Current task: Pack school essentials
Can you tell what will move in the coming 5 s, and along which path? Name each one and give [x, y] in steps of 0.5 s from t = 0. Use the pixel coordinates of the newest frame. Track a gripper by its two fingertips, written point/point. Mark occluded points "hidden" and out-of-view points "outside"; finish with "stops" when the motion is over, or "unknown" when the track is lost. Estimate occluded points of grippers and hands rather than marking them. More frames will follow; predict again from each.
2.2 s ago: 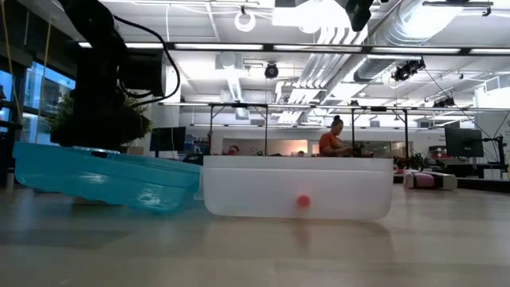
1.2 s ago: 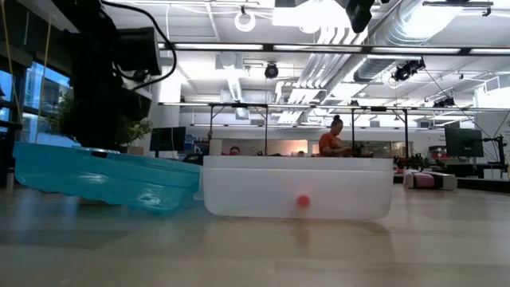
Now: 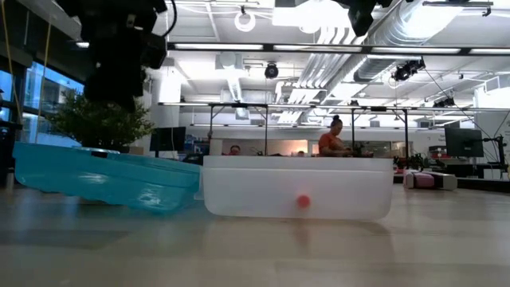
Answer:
robot's left gripper: [131, 94]/[137, 80] [75, 107]/[82, 99] [74, 145]/[68, 145] [78, 163]/[70, 167] [80, 172]/[73, 179] [77, 176]/[77, 176] [87, 166]/[87, 166] [98, 134]/[98, 134] [84, 134]/[76, 134] [59, 160]/[51, 160] [69, 140]/[91, 135]
robot's right gripper: outside outside [325, 3]/[325, 3] [327, 11]/[327, 11] [328, 11]/[328, 11] stops

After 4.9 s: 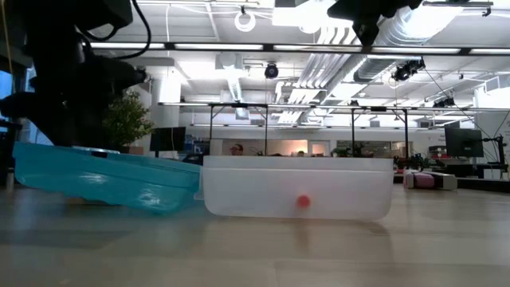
light blue sticky note pad: hidden hidden hidden hidden hidden hidden [159, 96] [183, 53] hidden hidden hidden
robot's left gripper: [71, 141]/[92, 135] [57, 151]/[82, 147] [47, 170]/[76, 164] [56, 176]/[81, 171] [78, 173]/[78, 173] [91, 158]/[91, 158] [136, 93]/[136, 93] outside outside outside outside
robot's right gripper: [329, 14]/[329, 14] [331, 20]/[331, 20] [332, 21]/[332, 21] [332, 21]/[332, 21] [332, 21]/[332, 21] [332, 21]/[332, 21] [332, 21]/[332, 21] outside outside outside outside

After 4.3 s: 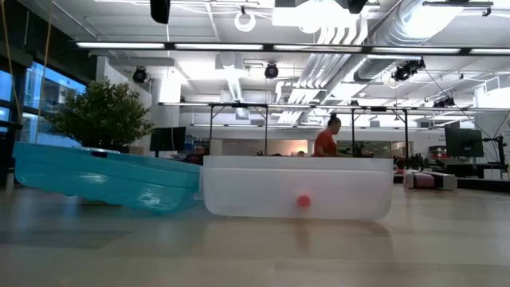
translucent plastic box with blue hinged lid: [215, 183] [215, 183] [215, 183] [215, 183] [209, 183] [203, 183] [198, 184] [188, 184] stops
light blue sticky note pad: hidden hidden hidden [290, 139] [271, 147] [256, 156] [251, 176] [242, 205] stops
small red-tipped item: [303, 201] [303, 201] [303, 201] [303, 201] [295, 201] [288, 202] [288, 205] stops
robot's left gripper: outside outside [256, 30]/[256, 30] [252, 103]/[252, 103] [236, 114]/[236, 114] [230, 116]/[230, 116] [221, 136]/[218, 132] [232, 141]/[226, 134] [212, 76]/[210, 57] outside outside
robot's right gripper: outside outside outside outside outside outside outside outside outside/[324, 12] [472, 1]/[474, 51] outside

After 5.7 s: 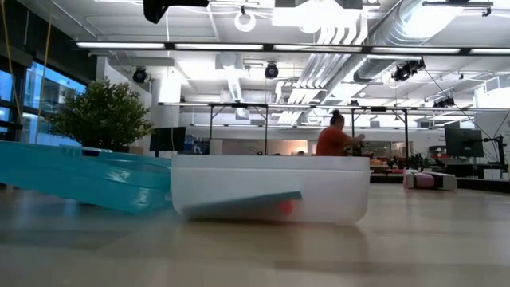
yellow and green crayon box: hidden [494, 199] [494, 199] [494, 199] [494, 199] [494, 199] [494, 199] [494, 199] [494, 199] [491, 200] [484, 204]
robot's right gripper: outside outside [508, 129]/[496, 159] outside outside outside/[471, 16] outside/[478, 59] outside [506, 117]/outside [481, 165]/outside [460, 183]/outside

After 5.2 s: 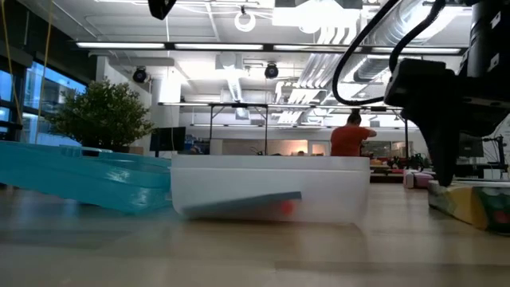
yellow and green crayon box: [481, 206] [476, 205] [466, 203] [456, 202] [455, 201] [458, 201] [465, 201] [470, 202] stops
robot's right gripper: [443, 189]/outside [428, 199]/outside [432, 200]/outside [411, 154]/[500, 184] [415, 149]/[503, 179] [407, 162]/[489, 184] [423, 170]/[508, 190] [434, 143]/outside [486, 165]/[508, 170] outside [491, 168]/[491, 168]

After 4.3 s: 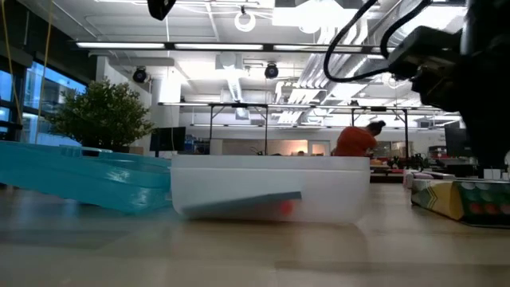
robot's right gripper: [485, 166]/[487, 166] [460, 140]/[460, 140] outside [502, 169]/[502, 169] [501, 171]/[501, 171] [500, 170]/[500, 170] [503, 179]/[503, 179] [506, 182]/[506, 182] outside [489, 128]/[489, 128] [468, 36]/[467, 54]

